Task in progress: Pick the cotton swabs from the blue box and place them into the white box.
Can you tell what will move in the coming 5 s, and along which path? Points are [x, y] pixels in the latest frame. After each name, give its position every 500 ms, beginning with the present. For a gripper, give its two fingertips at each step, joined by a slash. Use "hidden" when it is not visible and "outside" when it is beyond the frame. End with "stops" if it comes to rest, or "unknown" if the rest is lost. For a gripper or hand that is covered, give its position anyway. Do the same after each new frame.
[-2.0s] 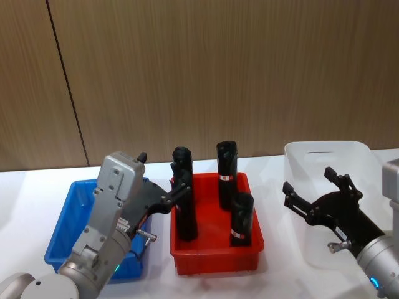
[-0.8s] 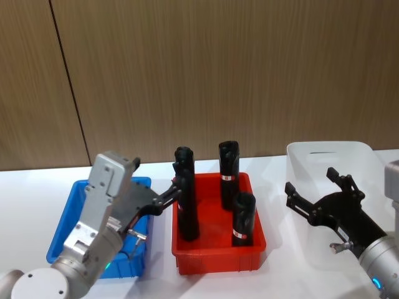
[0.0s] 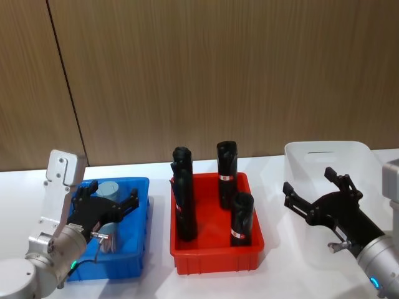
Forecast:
cotton swab jar with blue lid: [108, 231] [108, 231] [108, 231] [108, 231] [108, 231] [108, 231] [108, 231] [108, 231] [107, 230] [106, 225] [109, 206]
robot's left gripper: [96, 188]/[133, 196] [95, 189]/[132, 196] [94, 192]/[131, 199] [93, 196]/[130, 203] [90, 202]/[126, 208] [86, 207]/[122, 212] [86, 215]/[121, 220] [89, 220]/[123, 225] [95, 222]/[120, 226] [94, 219]/[116, 222] [93, 196]/[117, 203]

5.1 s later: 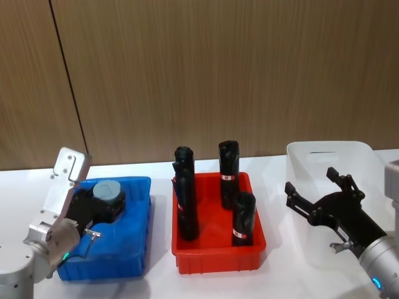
cotton swab jar with blue lid: [110, 202] [126, 194] [151, 193] [178, 198] [203, 209] [214, 216] [218, 219] stops
robot's left gripper: [95, 191]/[119, 199] [113, 180]/[136, 191] [141, 179]/[162, 192] [171, 181]/[188, 198] [198, 190]/[210, 211] [209, 195]/[218, 219] [212, 197]/[221, 222] stops
robot's right gripper: [287, 184]/[327, 170] [287, 184]/[327, 170] [287, 184]/[327, 170] [287, 184]/[327, 170] [287, 184]/[327, 169] [287, 184]/[327, 169] [282, 187]/[321, 171] [270, 202]/[305, 179] [262, 228]/[289, 198] [248, 246]/[269, 210] [233, 251]/[252, 212]

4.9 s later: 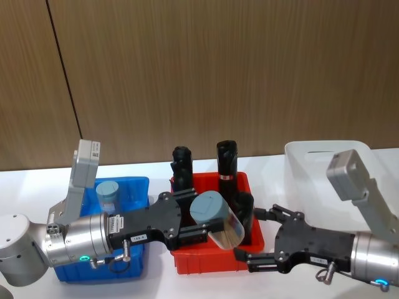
cotton swab jar with blue lid: [217, 220] [219, 220] [218, 220] [217, 220] [216, 220] [213, 221] [210, 223] [215, 221] [225, 217] [244, 208] [273, 191]
robot's right gripper: [235, 251]/[255, 212] [227, 250]/[246, 209] [221, 251]/[239, 207] [213, 248]/[230, 203] [207, 248]/[221, 206] [207, 244]/[218, 211] [203, 243]/[214, 212] [207, 241]/[218, 210] [217, 237]/[228, 209] [232, 226]/[244, 202] [259, 207]/[273, 185]

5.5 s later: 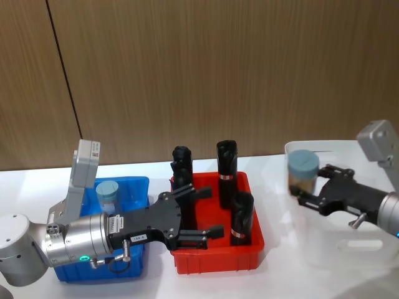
cotton swab jar with blue lid: [303, 173] [324, 180] [345, 193] [363, 223] stops
robot's left gripper: [211, 193]/[222, 230] [211, 193]/[222, 230] [211, 193]/[222, 230] [211, 193]/[222, 230] [210, 190]/[226, 224] [204, 185]/[227, 216] [196, 180]/[223, 209] [184, 174]/[215, 200] [170, 169]/[205, 192] [154, 162]/[192, 183] [144, 159]/[184, 178]
robot's right gripper: [292, 187]/[309, 169] [321, 180]/[340, 167] [329, 187]/[351, 174] [325, 188]/[354, 172] [312, 189]/[342, 173] [297, 190]/[330, 173] [288, 188]/[324, 172] [287, 184]/[327, 169] stops

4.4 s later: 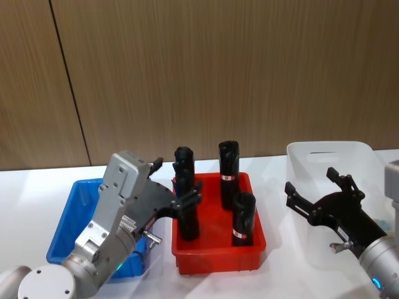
black garbage bag roll: [241, 222] [241, 222] [241, 222] [241, 222] [241, 222] [241, 222] [241, 222] [240, 221] [238, 220] [235, 219] [244, 181]
robot's left gripper: [157, 164]/[195, 185] [144, 159]/[185, 178] stops
robot's right gripper: [287, 184]/[327, 169] [287, 184]/[327, 169] [282, 187]/[321, 172] [267, 201]/[302, 183] [252, 212]/[284, 191] [244, 213]/[274, 194] [233, 219]/[262, 198] [223, 220]/[252, 199] [223, 215]/[242, 202] [223, 203]/[236, 194] [234, 162]/[246, 155]

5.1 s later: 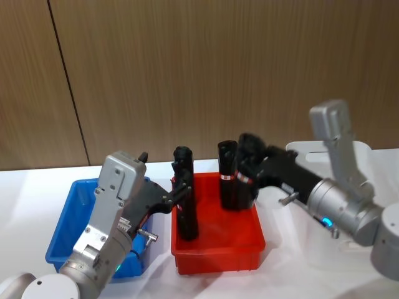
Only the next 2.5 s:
black garbage bag roll: [247, 172] [285, 137] [316, 137] [330, 150] [333, 169] [333, 181]
robot's right gripper: [239, 152]/[251, 145] [276, 117]/[289, 111] [310, 115]/[324, 110] [325, 130]/[338, 126] [329, 146]/[342, 143] [324, 148]/[352, 142]

